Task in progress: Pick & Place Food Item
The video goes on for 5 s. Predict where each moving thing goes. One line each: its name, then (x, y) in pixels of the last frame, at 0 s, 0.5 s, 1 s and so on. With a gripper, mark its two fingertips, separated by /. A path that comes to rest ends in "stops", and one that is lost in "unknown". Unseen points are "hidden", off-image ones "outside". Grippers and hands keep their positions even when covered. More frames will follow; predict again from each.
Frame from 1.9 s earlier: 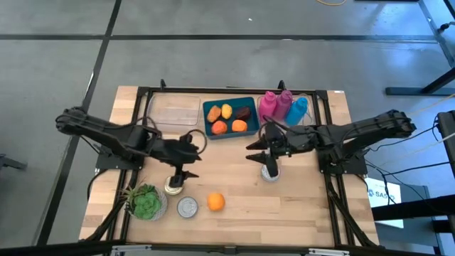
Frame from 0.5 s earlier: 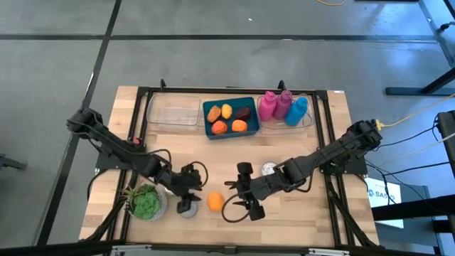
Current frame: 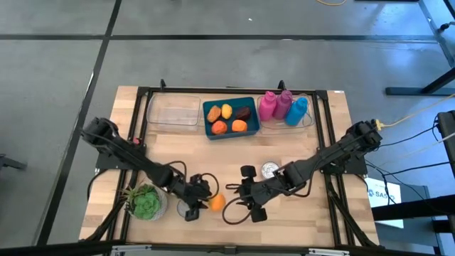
orange: (217, 203) (225, 206) (240, 198) hidden (232, 173) (236, 173) (239, 174) (238, 178) (234, 181) stops
robot's left gripper: (207, 204)/(206, 210) (214, 205)/(213, 209) (216, 207)/(215, 212) (218, 203)/(217, 207) (218, 196)/(218, 200) (218, 173)/(219, 177) (218, 175)/(218, 179) (220, 180)/(220, 184) stops
robot's right gripper: (237, 203)/(235, 194) (238, 201)/(238, 192) (240, 206)/(239, 193) (240, 194)/(239, 178) (244, 184)/(242, 169) (238, 179)/(237, 163) (238, 178)/(238, 162) (242, 186)/(239, 170) (240, 186)/(238, 171) (237, 188)/(235, 173) (236, 189)/(234, 174)

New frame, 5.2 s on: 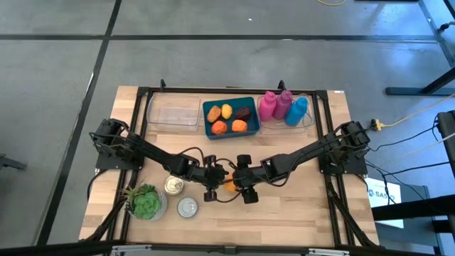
orange: (232, 183) (232, 183) (230, 184) (230, 185) (230, 185) (230, 184) (230, 182) (230, 180) (230, 146) (230, 111) (230, 113)
robot's left gripper: (223, 182)/(223, 186) (223, 183)/(223, 187) (223, 184)/(222, 188) (222, 187)/(222, 191) (221, 189)/(221, 193) (213, 175)/(213, 179) (203, 160)/(203, 165) (196, 153)/(196, 158) (186, 149)/(186, 154) (182, 146)/(181, 151) (182, 146)/(181, 151)
robot's right gripper: (235, 190)/(233, 175) (234, 191)/(232, 175) (232, 192)/(230, 177) (231, 193)/(230, 178) (232, 191)/(231, 178) (232, 190)/(232, 178) (232, 190)/(234, 179) (230, 185)/(234, 175) (221, 147)/(227, 140) (228, 109)/(235, 105) (229, 112)/(237, 108)

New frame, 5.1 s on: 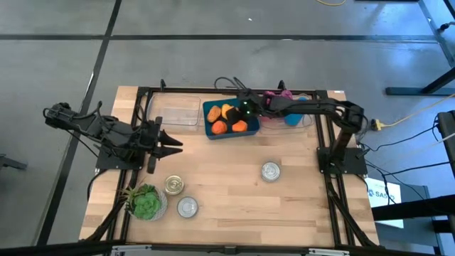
orange: (230, 114) (232, 116) (233, 121) (233, 125) stops
small tangerine: (240, 127) (245, 124) stops
robot's right gripper: (229, 113)/(237, 109) (227, 114)/(235, 109) (228, 120)/(236, 114) (226, 123)/(236, 116) (226, 123)/(235, 117) (244, 134)/(250, 126) (275, 153)/(281, 148) (282, 172)/(289, 169) (281, 175)/(287, 175) (274, 168)/(281, 169) (277, 167)/(282, 166)

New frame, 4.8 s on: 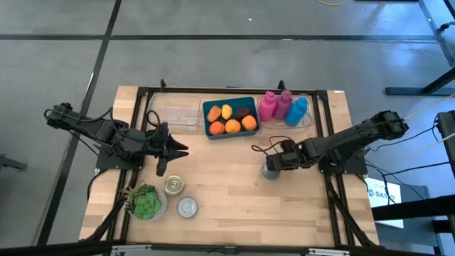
silver tin can with blue label: (270, 171) (270, 171) (270, 171) (268, 171) (263, 172) (254, 172) (245, 173) (245, 174) (245, 176) (240, 174) (239, 179)
robot's left gripper: (188, 149)/(188, 154) (188, 150)/(188, 154) (188, 150)/(188, 154) (188, 150)/(188, 154) (188, 150)/(188, 154) (193, 149)/(192, 156) (209, 166)/(204, 179) (224, 167)/(221, 177) (229, 168)/(224, 179) (237, 169)/(231, 180) (235, 177)/(228, 188)
robot's right gripper: (277, 166)/(282, 166) (277, 169)/(282, 168) (278, 169)/(281, 169) (279, 169)/(279, 169) (273, 170)/(273, 170) (266, 170)/(266, 170) (253, 171)/(253, 171) (253, 173)/(253, 173) (254, 175)/(254, 175) (250, 173)/(250, 173) (246, 177)/(246, 177)

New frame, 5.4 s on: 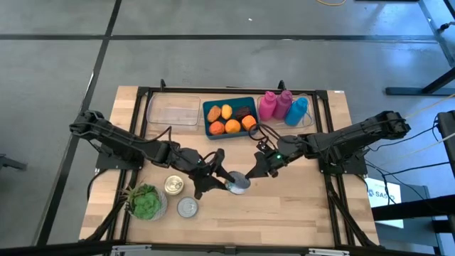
silver tin can with blue label: (237, 183) (236, 184) (225, 170) (205, 133) hidden hidden hidden hidden hidden hidden hidden
robot's left gripper: (231, 185)/(228, 189) (231, 185)/(228, 190) (224, 179)/(221, 185) (196, 124)/(198, 129) (185, 104)/(187, 108) (190, 107)/(191, 111) (188, 108)/(190, 112) (188, 110)/(190, 114) (189, 111)/(191, 115) (189, 112)/(191, 116) (189, 114)/(193, 122)
robot's right gripper: (245, 177)/(245, 177) (244, 176)/(245, 176) (242, 168)/(242, 168) (244, 161)/(244, 161) (246, 169)/(246, 169) (248, 174)/(248, 174) (249, 178)/(250, 177) (251, 181)/(251, 180) stops

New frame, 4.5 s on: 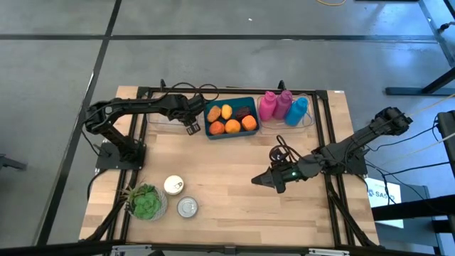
robot's left gripper: (189, 112)/(191, 116) (189, 114)/(193, 122) (187, 117)/(190, 124) (187, 117)/(189, 121) (188, 116)/(192, 123) (179, 109)/(182, 113) (184, 116)/(185, 118) (182, 141)/(182, 144) (177, 170)/(177, 173) (173, 170)/(172, 173) (175, 174)/(174, 177)
robot's right gripper: (252, 182)/(252, 181) (252, 182)/(252, 181) (252, 182)/(252, 181) (252, 182)/(252, 181) (252, 182)/(252, 181) (252, 182)/(252, 181) (252, 182)/(252, 181) (250, 178)/(250, 177) (246, 177)/(246, 176) (217, 185)/(217, 185) (225, 166)/(225, 166)

